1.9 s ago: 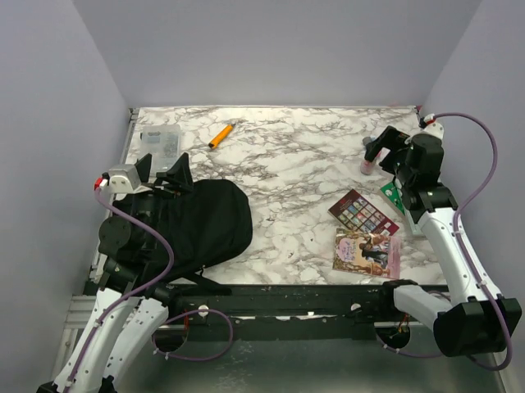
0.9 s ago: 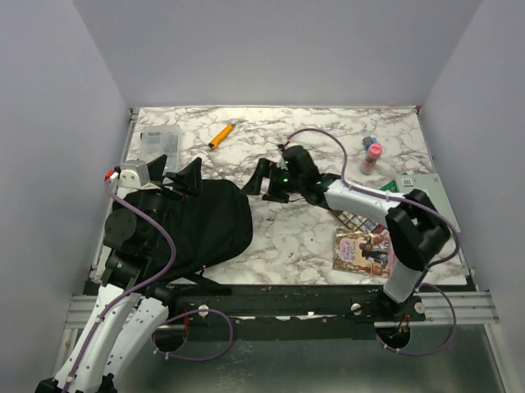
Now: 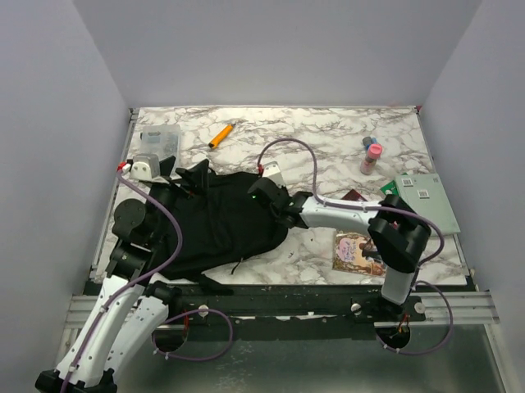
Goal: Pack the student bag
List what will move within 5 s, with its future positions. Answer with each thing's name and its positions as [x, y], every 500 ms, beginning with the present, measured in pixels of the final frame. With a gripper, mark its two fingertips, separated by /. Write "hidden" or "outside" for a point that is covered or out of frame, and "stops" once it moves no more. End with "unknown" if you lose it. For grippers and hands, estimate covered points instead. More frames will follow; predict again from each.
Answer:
black backpack: [217, 223] [235, 217] [242, 215] [242, 215] [241, 215] [242, 214] [245, 216] [245, 218] stops
robot's left gripper: [176, 156]/[207, 158] [187, 157]/[216, 156] [188, 168]/[211, 159] [195, 169]/[219, 161] [206, 177]/[228, 169] [213, 179]/[235, 174] [222, 184]/[233, 181] [232, 192]/[243, 191] [233, 200]/[241, 198] [230, 201]/[236, 199] [224, 197]/[236, 197]
robot's right gripper: [279, 204]/[280, 204] [298, 182]/[306, 178] [279, 175]/[299, 171] [233, 201]/[251, 195] [236, 201]/[249, 197] [243, 198]/[243, 198] [246, 197]/[246, 197] [243, 196]/[243, 196] stops

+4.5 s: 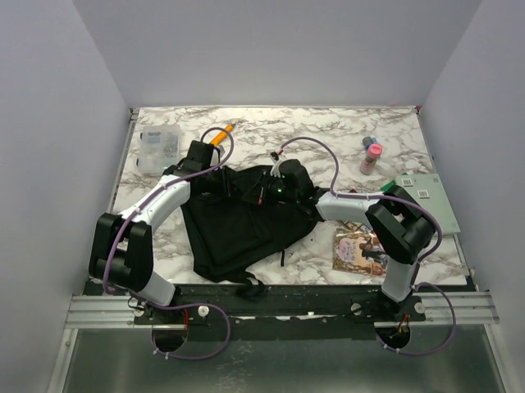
robot's left gripper: [230, 201]/[236, 199] [224, 197]/[236, 197] [224, 196]/[235, 196] [230, 197]/[231, 197] [236, 207]/[236, 207] [244, 221]/[244, 221] [253, 245]/[253, 245] [235, 229]/[253, 227] [223, 215]/[238, 210] [224, 211]/[237, 209] [226, 201]/[226, 201]

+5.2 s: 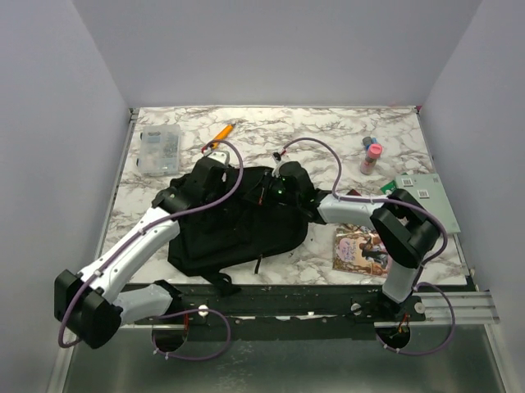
pink-capped tube: [371, 159] [371, 159] [371, 159] [371, 159] [371, 159] [371, 159] [369, 159] [330, 160] [270, 193] [244, 211] [242, 218]
robot's left gripper: [220, 202]/[220, 202] [223, 204]/[223, 204] [224, 204]/[224, 204] [225, 205]/[225, 205] [227, 206]/[227, 206] stops
robot's right gripper: [247, 196]/[247, 196] [244, 201]/[245, 201] [259, 174]/[276, 171] [353, 140]/[377, 146] [365, 140]/[390, 148] [367, 146]/[386, 152] [369, 150]/[381, 154] [338, 153]/[345, 157] [280, 186]/[281, 189] [249, 200]/[252, 203] [240, 209]/[245, 211]

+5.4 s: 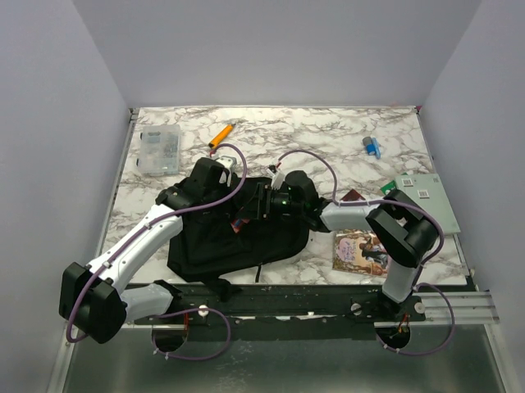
robot's right gripper: [236, 216]/[245, 217] [239, 212]/[248, 213] [226, 221]/[232, 222] [229, 219]/[239, 218] [228, 222]/[241, 221] [233, 222]/[239, 222] [239, 215]/[245, 214] [325, 147]/[337, 150] [372, 149]/[385, 152] [379, 159]/[392, 161] [374, 161]/[386, 163]

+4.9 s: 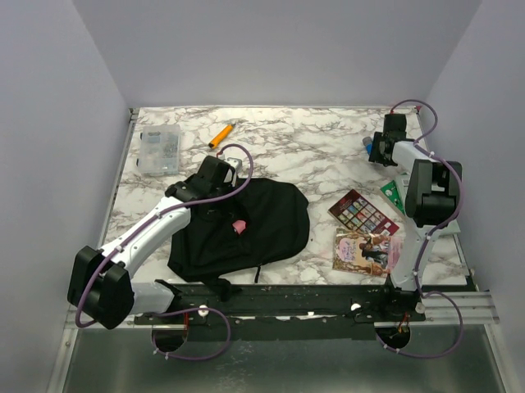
small light blue stapler: hidden hidden hidden hidden [366, 142] [281, 193] [237, 218] stops
robot's right gripper: [375, 161]/[387, 163] [375, 158]/[384, 160] [375, 156]/[382, 157] [379, 156]/[379, 157] [361, 152]/[361, 152] [254, 216]/[254, 216] [243, 229]/[243, 229] [231, 224]/[235, 225] [239, 221]/[250, 221] [292, 166]/[312, 169] [343, 153]/[365, 158]

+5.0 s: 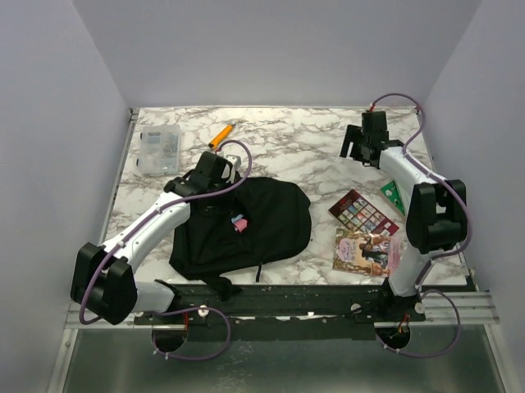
blue glue stick with grey cap: hidden [372, 144] hidden hidden [367, 156] [332, 177] [296, 198] [261, 218] [239, 224] stops
robot's right gripper: [344, 153]/[366, 158] [364, 147]/[386, 151] [363, 151]/[381, 153] [365, 148]/[378, 149] [364, 153]/[370, 154] [335, 177]/[341, 179] [287, 219]/[292, 219] [262, 234]/[267, 234] [235, 229]/[239, 228] [231, 223]/[236, 223] [234, 218]/[247, 218]

